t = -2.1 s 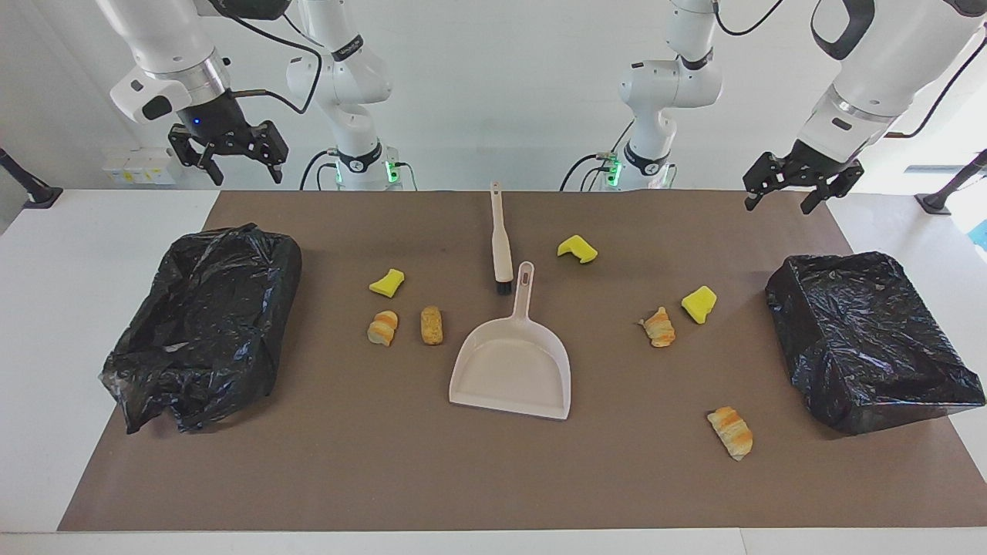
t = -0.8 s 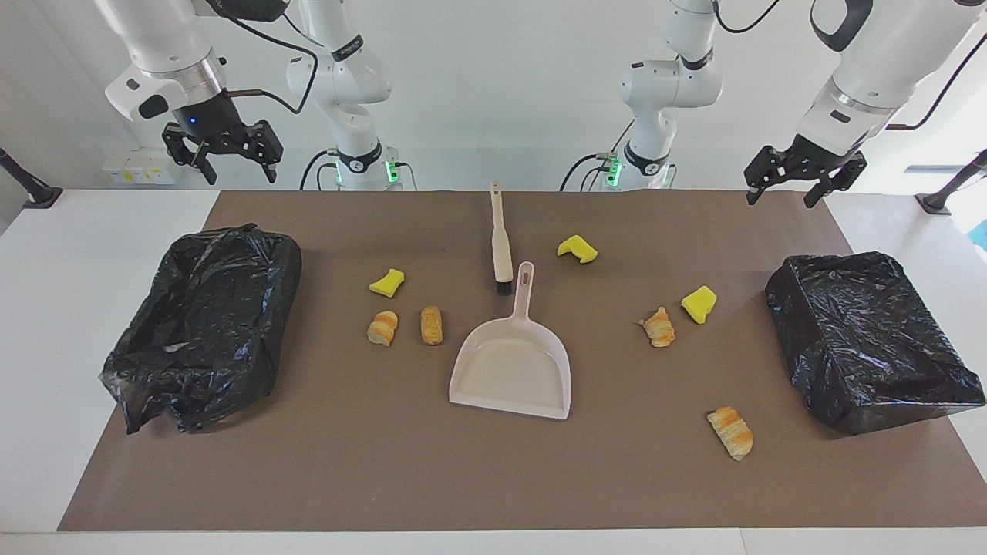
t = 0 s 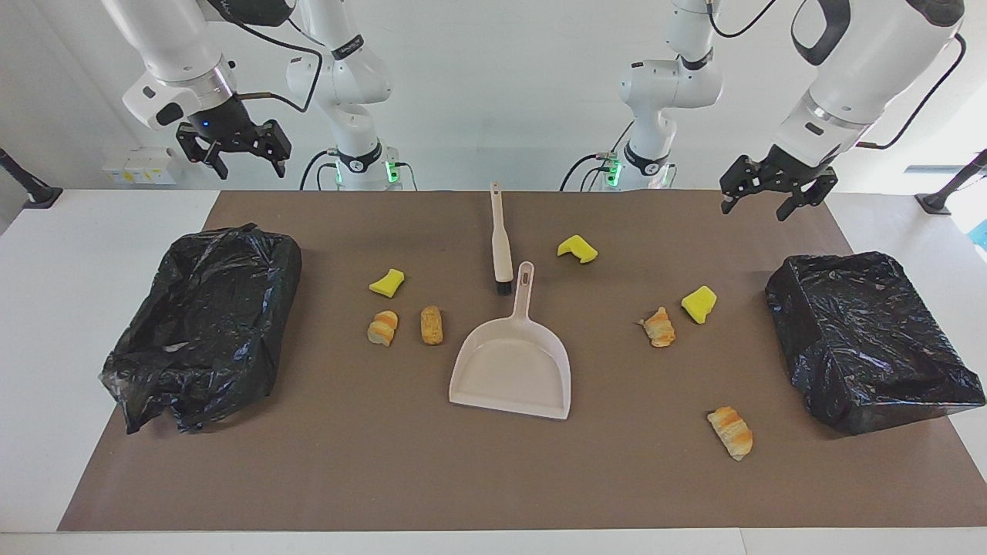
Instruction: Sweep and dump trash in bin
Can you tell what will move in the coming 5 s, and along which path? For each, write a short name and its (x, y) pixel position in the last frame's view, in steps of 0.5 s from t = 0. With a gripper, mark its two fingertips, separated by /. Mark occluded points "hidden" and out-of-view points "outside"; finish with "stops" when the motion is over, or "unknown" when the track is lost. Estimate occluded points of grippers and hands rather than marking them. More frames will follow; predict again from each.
beige dustpan: (512, 358) (512, 358) (512, 358) (512, 358) (512, 358) (512, 358) (512, 358) (512, 358) (492, 356) (460, 350) (431, 328)
robot's left gripper: (726, 211)/(777, 217) (640, 233)/(688, 240) (562, 226)/(605, 232) (500, 210)/(538, 217) (482, 208)/(518, 216) (487, 213)/(509, 218) (485, 211)/(506, 215) (483, 209)/(503, 213) (484, 211)/(502, 215) (486, 213)/(497, 215) (502, 217)/(513, 218)
robot's right gripper: (227, 175)/(280, 174) (273, 199)/(324, 203) (337, 259)/(385, 264) (402, 274)/(448, 278) (474, 276)/(516, 284) (500, 285)/(540, 292) (504, 285)/(543, 292) (516, 287)/(532, 290) (501, 288)/(515, 290) (426, 269)/(442, 265) (358, 273)/(370, 262)

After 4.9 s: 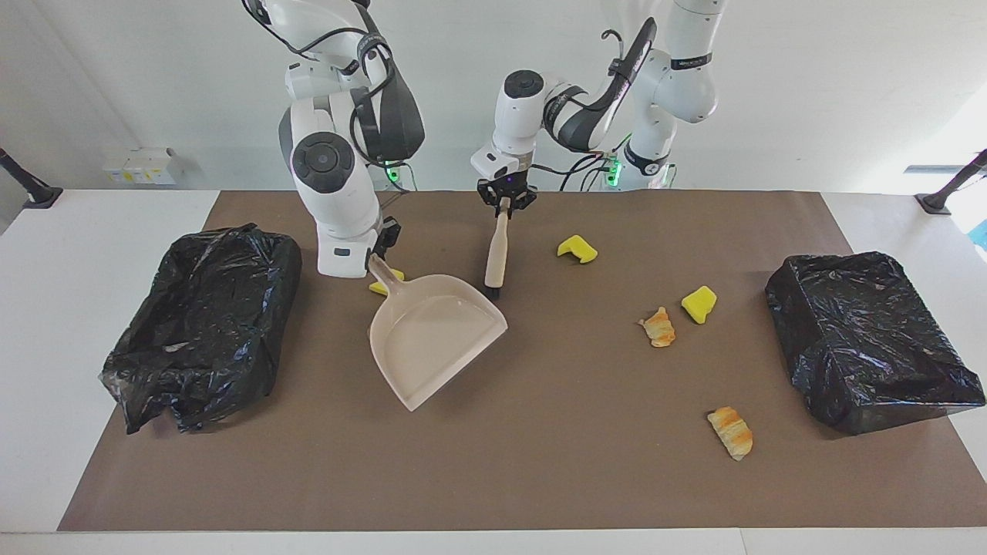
beige dustpan: (432, 331) (429, 317) (449, 310) (483, 306) (496, 308) stops
beige hand brush with black bristles: (498, 250) (560, 263) (608, 287) (705, 346) (748, 381) (743, 393) (696, 347) (668, 310) (722, 291) (719, 287) (676, 298)
striped croissant piece: (729, 432) (729, 432) (729, 432) (729, 432) (729, 431) (719, 418) (676, 371) (634, 338) (634, 339) (630, 341) (623, 343)
small croissant piece: (659, 327) (659, 327) (659, 327) (659, 327) (659, 327) (659, 327) (657, 322) (654, 311) (654, 311) (648, 313) (632, 317)
yellow sponge chunk: (699, 304) (699, 304) (699, 304) (699, 304) (699, 304) (699, 304) (699, 304) (699, 304) (699, 304) (689, 309) (661, 324)
robot's left gripper: (496, 217)/(506, 218) (549, 223)/(561, 222) (632, 261)/(645, 261) (715, 307)/(730, 308) (763, 349)/(779, 352) (761, 351)/(775, 357) (705, 296)/(717, 303) (683, 259)/(695, 265) (719, 249)/(732, 250) (711, 241)/(722, 240) (663, 263)/(674, 263)
robot's right gripper: (365, 269)/(378, 259) (343, 296)/(350, 281) (386, 299)/(389, 285) (407, 299)/(410, 286) (424, 302)/(426, 289) (428, 305)/(430, 292) (427, 307)/(429, 294) (418, 305)/(420, 292) stops

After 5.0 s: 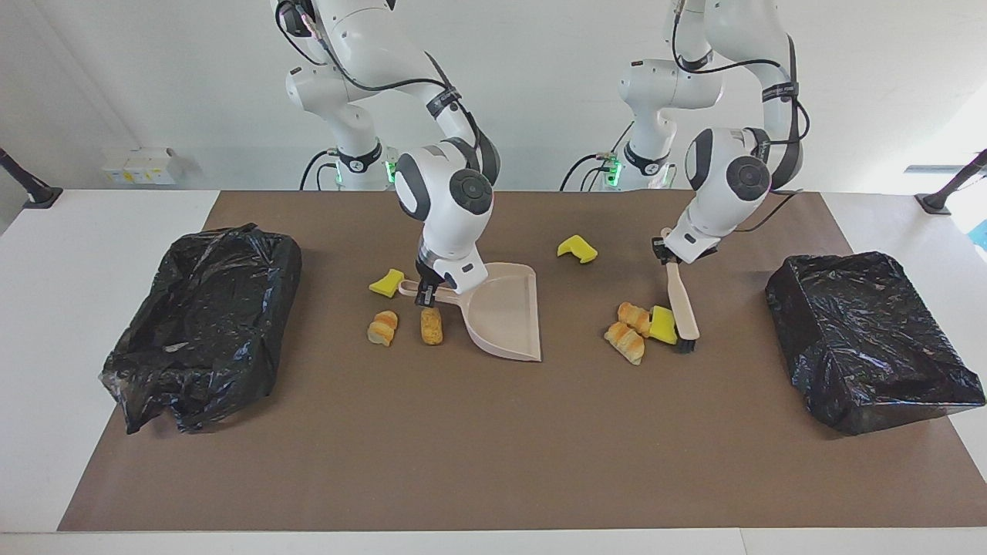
beige hand brush with black bristles: (679, 298) (637, 300) (584, 287) (544, 270) (574, 286) (589, 301) (547, 282) (536, 263) (553, 245) (575, 231) (591, 227)
striped croissant piece: (625, 342) (603, 347) (560, 350) (561, 341) (561, 338) (559, 338) (533, 320) (527, 314) (540, 307) (554, 306) (561, 305)
small croissant piece: (634, 318) (596, 309) (549, 297) (507, 292) (493, 291) stops
yellow sponge chunk: (663, 324) (616, 321) (562, 310) (522, 300) (514, 300) stops
robot's left gripper: (665, 262)/(676, 262) (630, 268)/(641, 270) (580, 254)/(591, 256) (531, 233)/(542, 236) (557, 239)/(568, 240) (593, 271)/(604, 272) (545, 246)/(556, 249) (538, 228)/(549, 231) (548, 205)/(559, 203) (562, 194)/(572, 189) (551, 194)/(560, 189)

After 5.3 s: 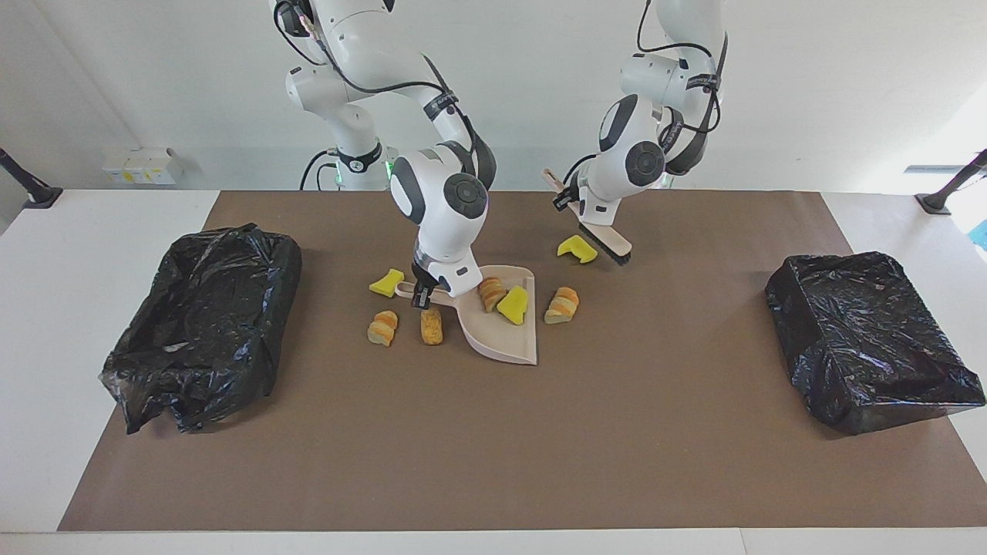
beige dustpan: (492, 311) (492, 311) (492, 311) (491, 312) (490, 313) (490, 313) (488, 315) (485, 319) (433, 318) (309, 303) (222, 282)
beige hand brush with black bristles: (597, 230) (579, 236) (566, 268) (542, 286) (520, 282) (523, 278) (542, 268) (564, 257) (563, 239) (538, 224) (537, 228)
striped croissant piece: (561, 305) (561, 305) (557, 314) (534, 329) (516, 338) (515, 339) (511, 342) (505, 346) (451, 347) (323, 335) (231, 314)
small croissant piece: (492, 293) (492, 293) (492, 293) (490, 294) (485, 296) (486, 299) (484, 299) (481, 299) (433, 296) (316, 280) (231, 261)
yellow sponge chunk: (514, 304) (514, 304) (514, 304) (504, 308) (496, 315) (495, 316) (492, 318) (487, 321) (434, 320) (308, 305) (218, 285)
curved yellow sponge piece: (577, 248) (559, 255) (540, 269) (514, 275) (494, 275) (493, 276) (502, 283) (513, 292) (472, 292) (353, 274) (266, 255)
robot's left gripper: (557, 200)/(565, 194) (536, 207)/(544, 201) (528, 242)/(536, 237) (511, 264)/(521, 260) (488, 244)/(498, 244) (514, 257)/(524, 255) (555, 241)/(566, 238) (560, 214)/(571, 213) (530, 189)/(540, 189) (517, 193)/(527, 191) (509, 197)/(537, 193)
robot's right gripper: (416, 305)/(419, 292) (416, 305)/(419, 292) (416, 305)/(419, 292) (415, 305)/(418, 292) (415, 305)/(418, 292) (415, 305)/(418, 292) (415, 305)/(418, 292) (409, 303)/(414, 290) (331, 304)/(338, 290) (206, 281)/(215, 267) (110, 251)/(121, 237)

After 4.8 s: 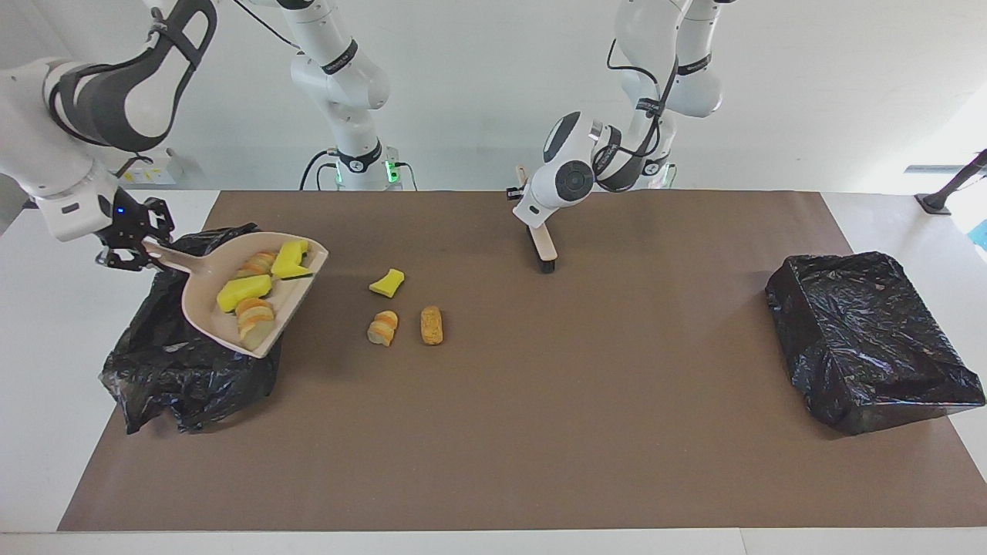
beige dustpan: (247, 287) (179, 272) (161, 281) (154, 283) (147, 277) (142, 264) (137, 251) (148, 242) (209, 257) (302, 285) (398, 316)
striped croissant piece: (254, 321) (190, 303) (182, 310) (196, 320) (234, 315) (247, 313) (247, 313) (247, 313) hidden (247, 313) (247, 313)
small croissant piece: (256, 265) (185, 252) (172, 258) (190, 265) (205, 268) (211, 273) (215, 279) (217, 284) hidden (217, 284) (217, 284)
yellow sponge chunk: (244, 290) (173, 277) (164, 285) (171, 288) (169, 284) (182, 293) (201, 307) (214, 318) stops
curved yellow sponge piece: (291, 259) (221, 247) (208, 256) (225, 272) (233, 275) (234, 273) (234, 270) (234, 268) hidden (234, 268) (234, 268)
robot's left gripper: (512, 197)/(531, 194) (540, 214)/(577, 209) (620, 262)/(659, 258) (700, 275)/(745, 273) (735, 242)/(786, 244) (749, 241)/(800, 242) (755, 230)/(807, 230) (757, 226)/(809, 226) (758, 223)/(810, 224) stops
robot's right gripper: (134, 258)/(145, 245) (69, 245)/(80, 232) (50, 255)/(59, 240) (44, 260)/(52, 244) (32, 252)/(40, 236) (31, 241)/(40, 225) (29, 227)/(38, 210) (22, 190)/(33, 175) (97, 213)/(108, 200) (205, 234)/(219, 223) (348, 245)/(364, 239)

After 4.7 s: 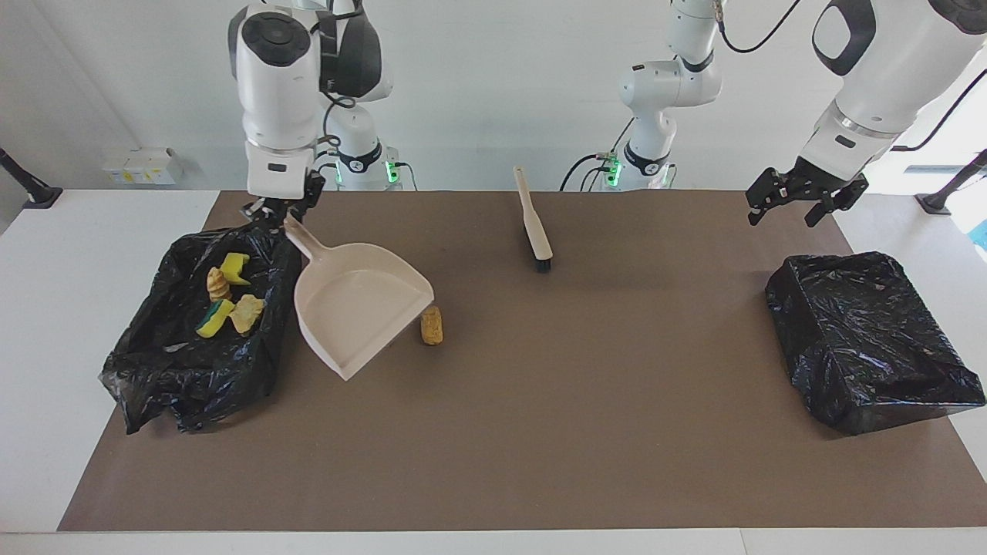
beige dustpan: (356, 301) (437, 331) (519, 352) (554, 362) (551, 368) (551, 368) (551, 368) (551, 368) (551, 368) (551, 368) (541, 368)
beige hand brush with black bristles: (534, 225) (534, 225) (534, 225) (534, 225) (534, 225) (534, 225) (534, 225) (534, 225) (534, 225) (534, 225) (506, 227)
robot's left gripper: (756, 220)/(808, 221) (758, 215)/(810, 215) (755, 214)/(807, 215) (749, 214)/(801, 216) (745, 213)/(797, 217) (736, 238)/(787, 242) (674, 296)/(724, 305) (593, 320)/(640, 328) (536, 309)/(578, 314) (527, 297)/(566, 299) (526, 293)/(551, 294)
robot's right gripper: (289, 237)/(304, 228) (422, 257)/(439, 254) (522, 282)/(538, 280) (538, 288)/(553, 287) (534, 297)/(551, 296) (506, 258)/(549, 255) (506, 193)/(545, 186) (498, 178)/(533, 169) (504, 184)/(534, 176) (517, 190)/(526, 187) (503, 192)/(513, 190)

